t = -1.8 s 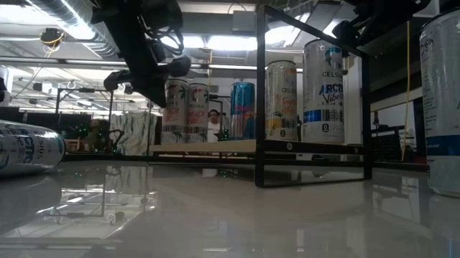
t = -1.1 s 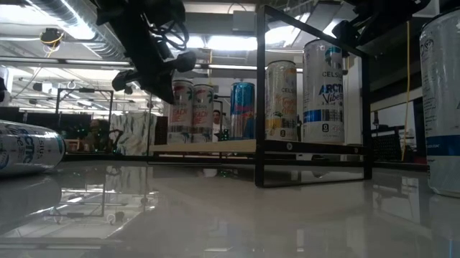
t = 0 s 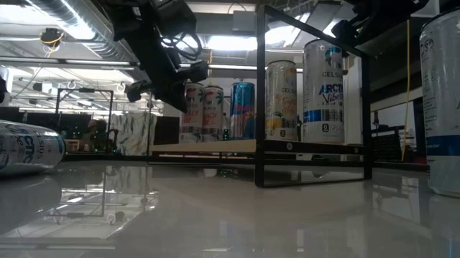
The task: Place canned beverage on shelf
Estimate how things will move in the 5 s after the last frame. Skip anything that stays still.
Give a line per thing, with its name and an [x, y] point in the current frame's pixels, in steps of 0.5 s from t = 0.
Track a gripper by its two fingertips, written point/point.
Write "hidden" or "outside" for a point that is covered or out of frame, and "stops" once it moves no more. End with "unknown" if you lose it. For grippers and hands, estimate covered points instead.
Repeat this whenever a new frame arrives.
robot's left gripper: [186, 111]/[186, 111] [185, 111]/[185, 111] [184, 98]/[184, 98] [180, 86]/[180, 86] [155, 96]/[155, 96] [160, 99]/[160, 99] [152, 105]/[159, 97] [138, 112]/[155, 95] [135, 112]/[152, 95] [57, 112]/[83, 103] outside/[12, 96]

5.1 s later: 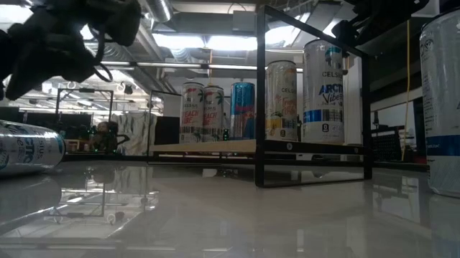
white Celsius Peach Vibe can: hidden hidden hidden hidden hidden hidden hidden hidden hidden [56, 120] [98, 104]
robot's left gripper: outside/[1, 97] outside outside outside outside outside outside outside outside [30, 126]/[56, 127] [91, 101]/[111, 98]

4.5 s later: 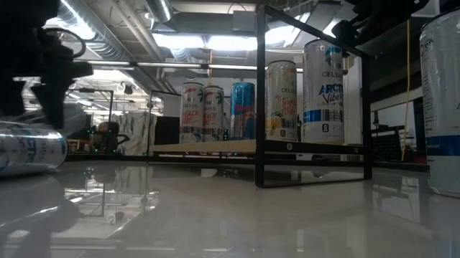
white Celsius Peach Vibe can: [56, 120] [98, 104] [140, 87] [158, 89] [163, 100] [167, 110] stops
robot's left gripper: [30, 126]/[56, 127] [91, 101]/[111, 98] [137, 77]/[155, 74] [156, 91]/[175, 91] [158, 106]/[177, 108] [156, 109]/[176, 111] [158, 113]/[177, 114] [159, 113]/[178, 115] [156, 116]/[182, 118] [156, 111]/[182, 114] [156, 91]/[182, 95]

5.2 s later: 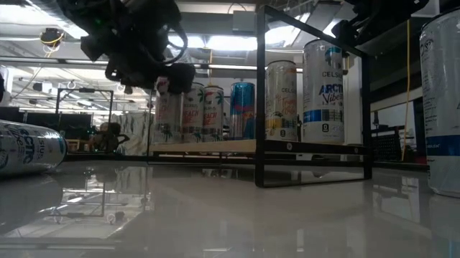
robot's left gripper: [156, 86]/[182, 91] [164, 80]/[188, 84] [166, 83]/[189, 86] [168, 82]/[186, 83] [162, 73]/[180, 75] [160, 74]/[178, 76] [161, 78]/[179, 81] [165, 85]/[183, 87] [164, 86]/[186, 89] [162, 85]/[188, 89] [160, 65]/[185, 67]

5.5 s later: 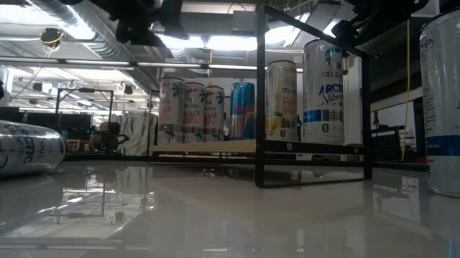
robot's left gripper: [168, 45]/[189, 40] [188, 46]/[199, 35] [179, 71]/[186, 63] [176, 80]/[180, 74] [171, 87]/[175, 80] [170, 89]/[174, 83] [171, 88]/[175, 83] [171, 87]/[176, 83] [170, 87]/[175, 84] [165, 85]/[173, 83] [164, 86]/[173, 83]

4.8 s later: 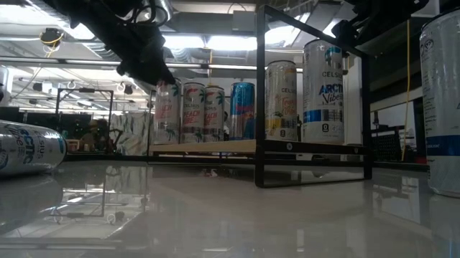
robot's left gripper: [164, 86]/[173, 83] [162, 84]/[172, 82] [163, 81]/[174, 79] [167, 86]/[179, 85] [167, 87]/[179, 86] [166, 87]/[179, 86] [164, 88]/[181, 86] [163, 71]/[178, 65] [170, 52]/[179, 30] [173, 41]/[175, 12] [173, 36]/outside

